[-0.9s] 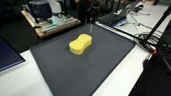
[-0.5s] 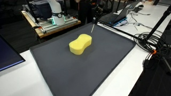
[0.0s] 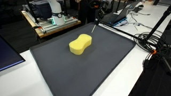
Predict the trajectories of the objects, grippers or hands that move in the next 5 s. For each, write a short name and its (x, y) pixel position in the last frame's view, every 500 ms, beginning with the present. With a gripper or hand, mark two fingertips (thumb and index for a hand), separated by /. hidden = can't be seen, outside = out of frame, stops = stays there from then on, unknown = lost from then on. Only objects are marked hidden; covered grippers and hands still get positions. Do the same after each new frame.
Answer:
thin wooden stick: (95, 27) (96, 28) (96, 31) (95, 34) (92, 36) (89, 40) (84, 44) (78, 48) (72, 46) (68, 39) (69, 33)
human hand: (79, 1)/(78, 2) (79, 1)/(78, 3) (80, 1)/(78, 3) (79, 1)/(78, 3) (79, 2)/(78, 3) outside outside (97, 4)/(97, 7) (97, 4)/(97, 7) (96, 5)/(96, 8) (95, 5)/(95, 8)
gripper: (96, 24)/(97, 24) (98, 25)/(98, 26) (99, 29)/(99, 29) (97, 32)/(97, 32) (92, 34)/(93, 34) (89, 38)/(90, 38) (82, 41)/(83, 41) (75, 47)/(77, 46) (68, 45)/(70, 44) (63, 37)/(65, 36) (64, 30)/(65, 29)

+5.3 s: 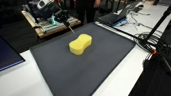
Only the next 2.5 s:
thin wooden stick: (70, 28) (75, 23) (81, 17) (80, 14) (81, 15) (83, 15)
gripper: (67, 26)/(68, 26) (71, 21)/(72, 20) (79, 14)/(81, 13) (79, 10)/(80, 10) (82, 10)/(83, 10) (82, 13)/(83, 12)

